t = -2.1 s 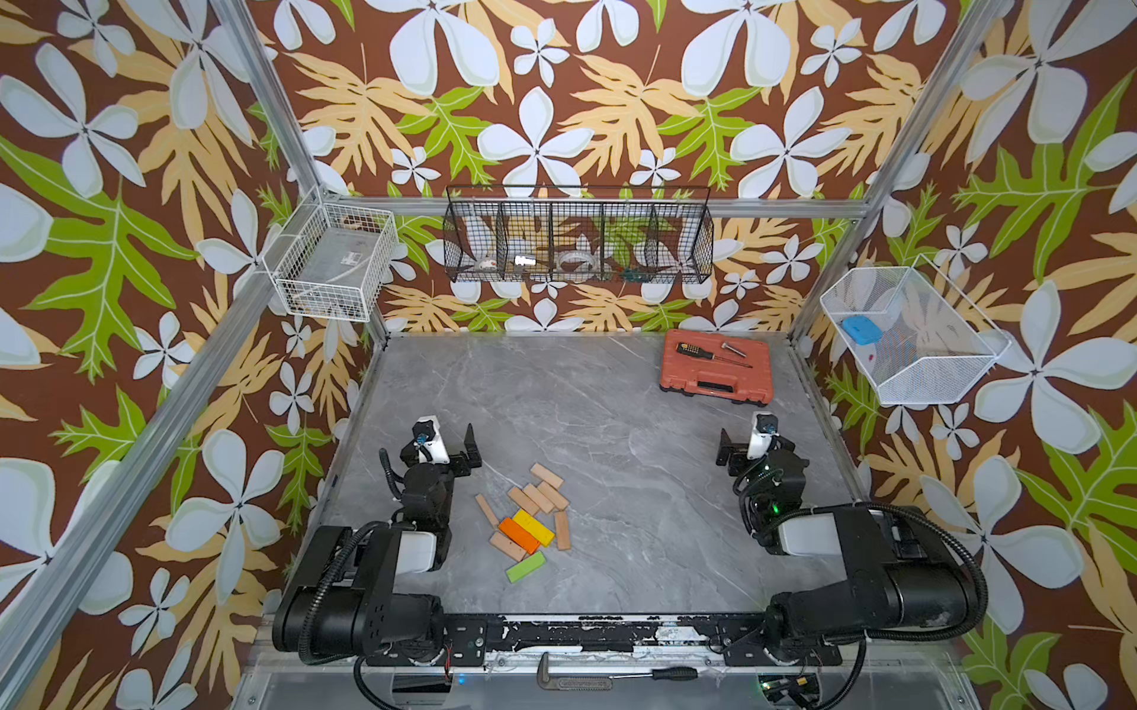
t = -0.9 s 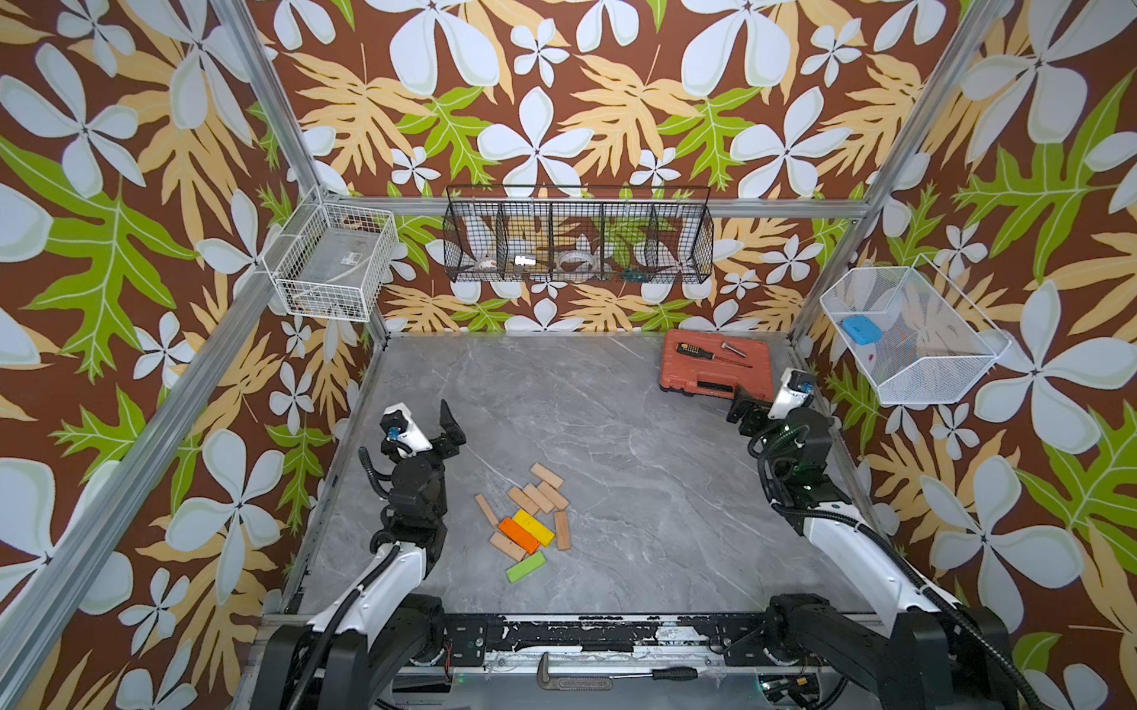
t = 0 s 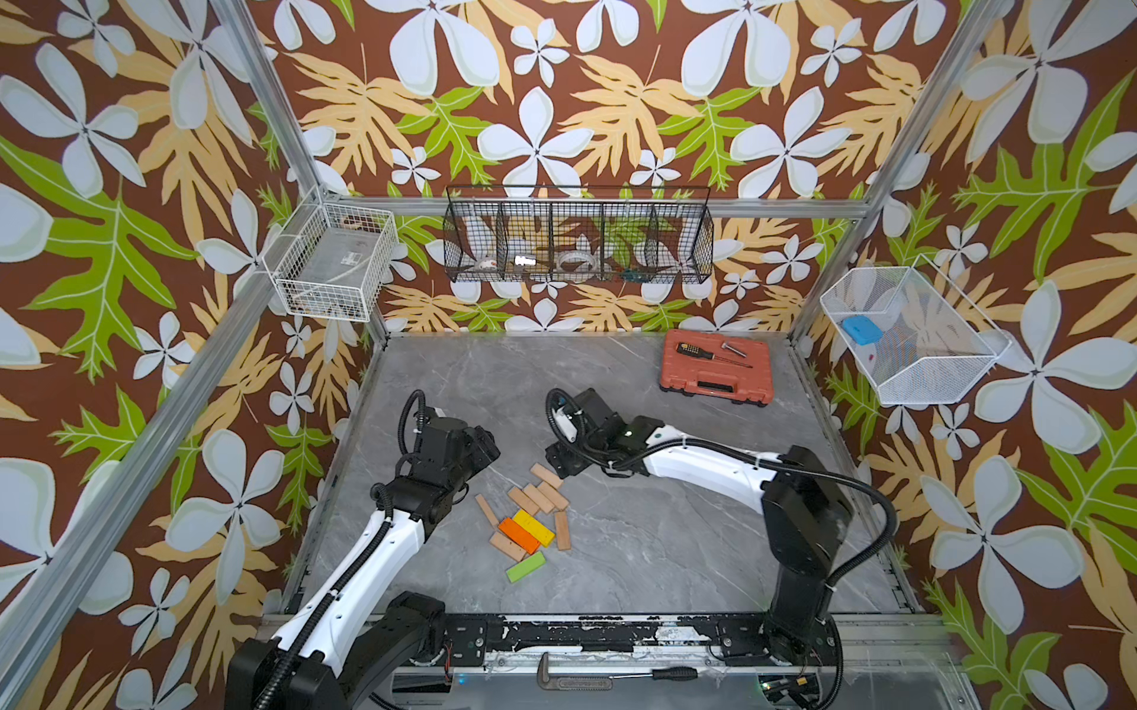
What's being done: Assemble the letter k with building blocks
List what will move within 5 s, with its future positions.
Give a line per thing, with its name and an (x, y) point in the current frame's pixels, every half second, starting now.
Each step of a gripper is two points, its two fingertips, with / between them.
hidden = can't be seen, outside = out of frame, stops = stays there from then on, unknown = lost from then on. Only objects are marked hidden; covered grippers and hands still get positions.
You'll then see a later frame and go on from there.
plain wooden block: (547, 476) (547, 476) hidden hidden hidden hidden hidden hidden hidden hidden (528, 410)
robot's left gripper: (462, 456)/(491, 435) (446, 474)/(476, 451) (442, 479)/(473, 456) (442, 480)/(474, 457) (442, 480)/(474, 457) (439, 478)/(472, 456) (438, 478)/(472, 455) (439, 481)/(472, 457) (440, 483)/(472, 459) (440, 486)/(472, 461) (457, 490)/(482, 470)
robot's right gripper: (548, 458)/(578, 439) (533, 471)/(555, 452) (535, 474)/(549, 461) (546, 468)/(557, 460) (549, 467)/(564, 458) (551, 469)/(565, 460) (545, 456)/(554, 453) (514, 405)/(524, 404) (521, 406)/(530, 405) (519, 406)/(532, 406) (525, 379)/(547, 378)

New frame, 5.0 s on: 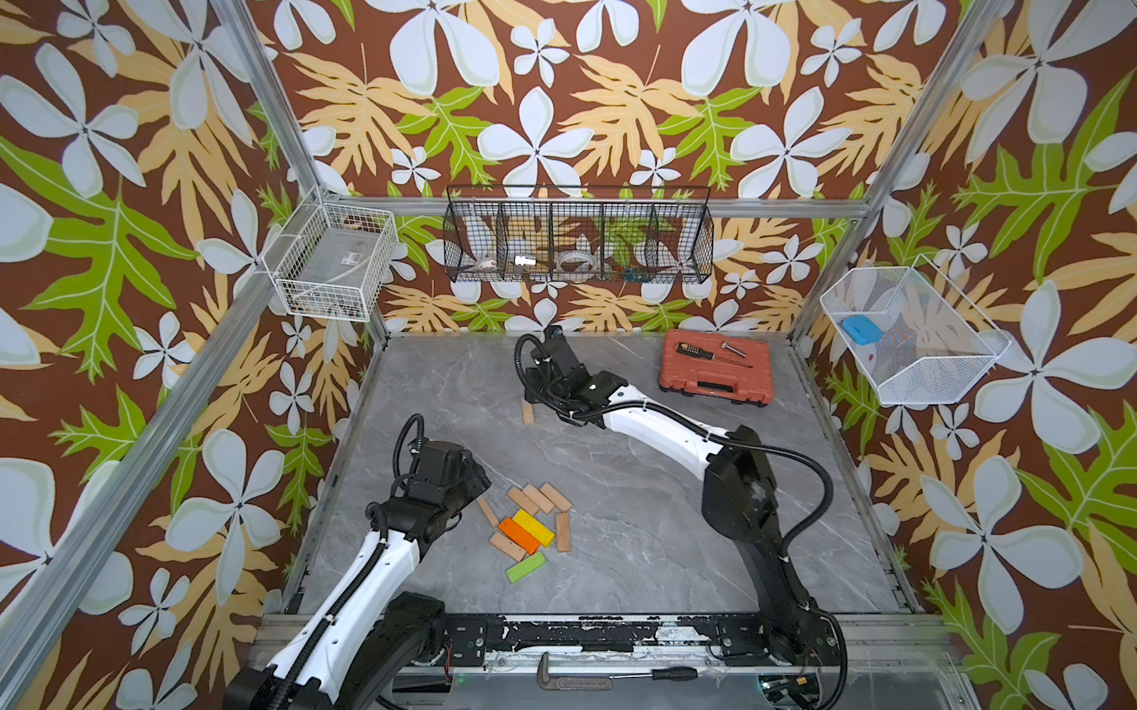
plain wooden block: (487, 509) (487, 510) (493, 511) (505, 509) (507, 508) stops
plain wooden block: (524, 501) (524, 501) (524, 501) (527, 503) (532, 507) (538, 511) stops
robot's left gripper: (457, 490)/(483, 470) (470, 510)/(491, 496) (485, 504)/(499, 495) (504, 490)/(521, 480) (534, 493)/(550, 484) (514, 476)/(537, 477) (541, 484)/(558, 477) (550, 493)/(566, 483) (551, 494)/(567, 484) (565, 476)/(581, 468) (556, 482)/(575, 474)
robot's right gripper: (525, 379)/(547, 378) (574, 429)/(596, 423) (571, 436)/(593, 429) (575, 440)/(596, 433) (592, 433)/(614, 428) (598, 437)/(620, 432) (602, 440)/(624, 436) (616, 436)/(640, 433) (623, 436)/(647, 434) stops

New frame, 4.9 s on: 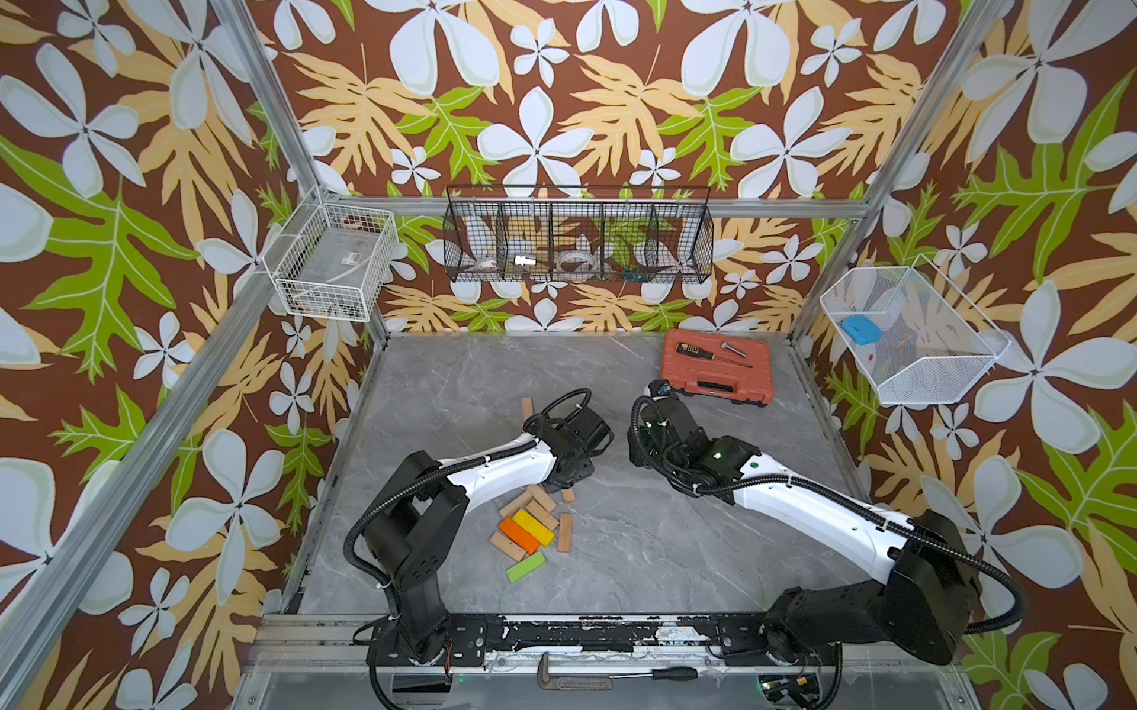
plain wooden block: (565, 488) (555, 474) (545, 460) (536, 448) (530, 440) (529, 438) (529, 438) (529, 438) (529, 438) hidden hidden
robot's left gripper: (558, 478)/(577, 469) (560, 485)/(576, 481) (557, 481)/(567, 479) (530, 443)/(540, 442) (528, 437)/(537, 436) (526, 438)/(537, 436) (524, 437)/(537, 436) (524, 425)/(542, 422) (512, 451)/(529, 449) (524, 479)/(543, 482) (535, 492)/(560, 491)

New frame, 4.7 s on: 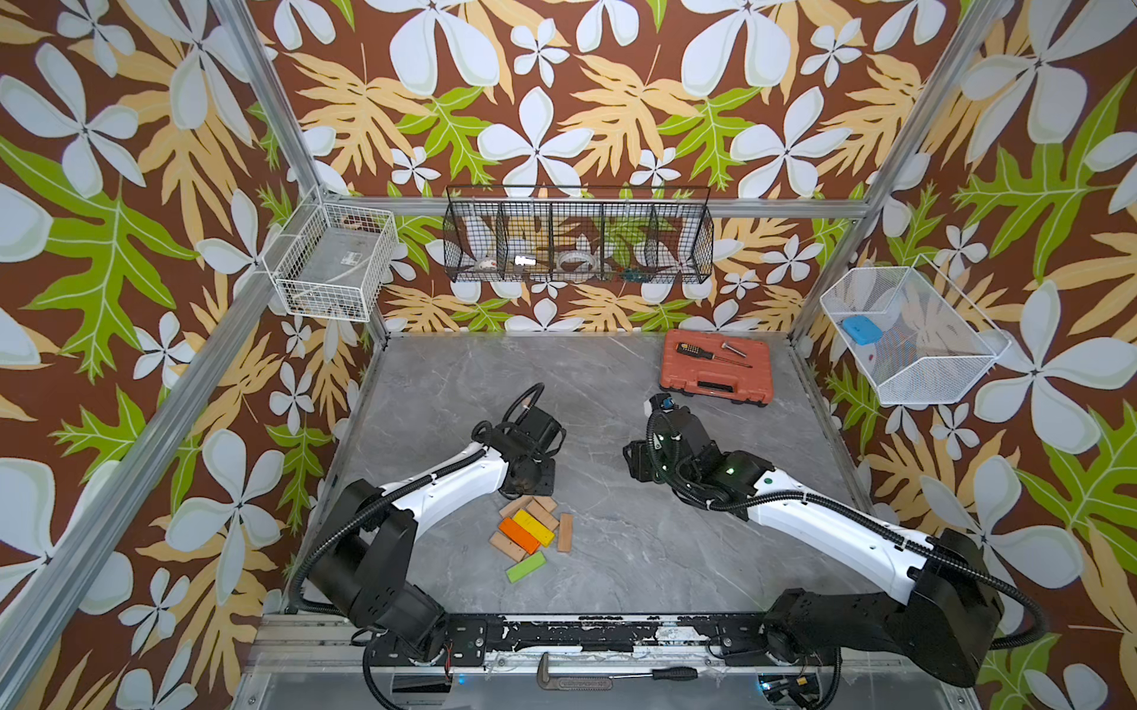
robot's left gripper: (527, 484)/(549, 485) (538, 495)/(561, 493) (538, 495)/(564, 489) (556, 482)/(572, 479) (543, 491)/(563, 489) (548, 489)/(554, 488) (516, 471)/(522, 472) (522, 474)/(533, 475) (530, 463)/(550, 461) (525, 474)/(550, 474) (532, 470)/(550, 472)

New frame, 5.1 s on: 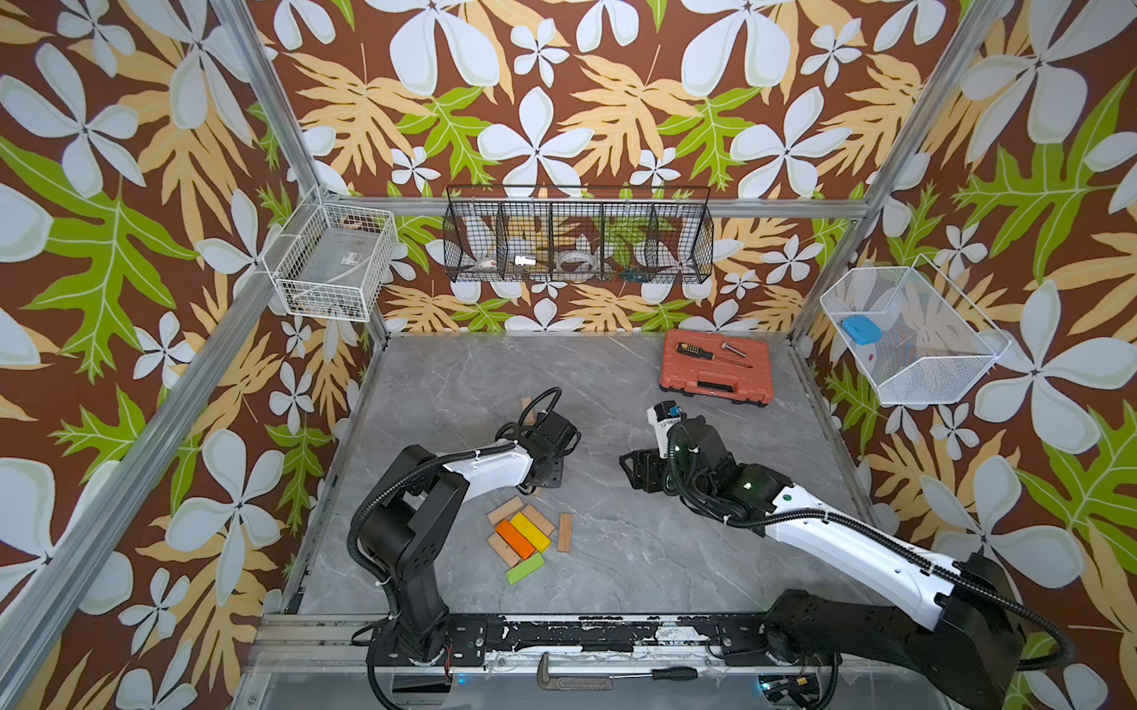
robot's left gripper: (531, 472)/(547, 474) (530, 469)/(541, 469) (527, 467)/(538, 467) (526, 464)/(537, 464) (526, 463)/(536, 463) (521, 467)/(539, 466) (506, 424)/(529, 422) (425, 432)/(469, 426) (428, 439)/(470, 432) stops
robot's right gripper: (621, 460)/(648, 457) (620, 460)/(647, 456) (621, 457)/(648, 454) (621, 457)/(649, 454) (621, 457)/(649, 454) (622, 458)/(650, 455) (608, 474)/(633, 471) (563, 533)/(591, 522) (556, 541)/(582, 530) (567, 536)/(579, 530) (586, 481)/(591, 475)

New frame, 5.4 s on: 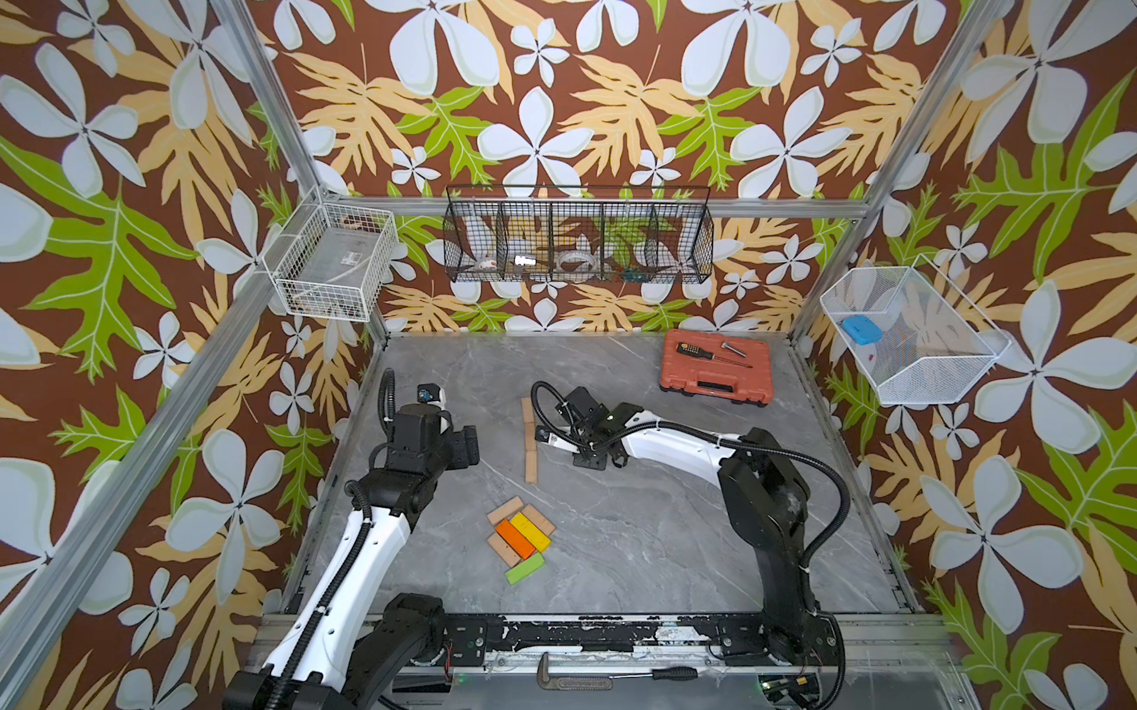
robot's right gripper: (582, 452)/(584, 443) (575, 432)/(572, 424) (560, 418)/(557, 411) (558, 423)/(554, 416) (556, 421)/(553, 414) (557, 423)/(552, 411) (556, 418)/(550, 401) (545, 406)/(565, 398) (548, 412)/(566, 421) stops

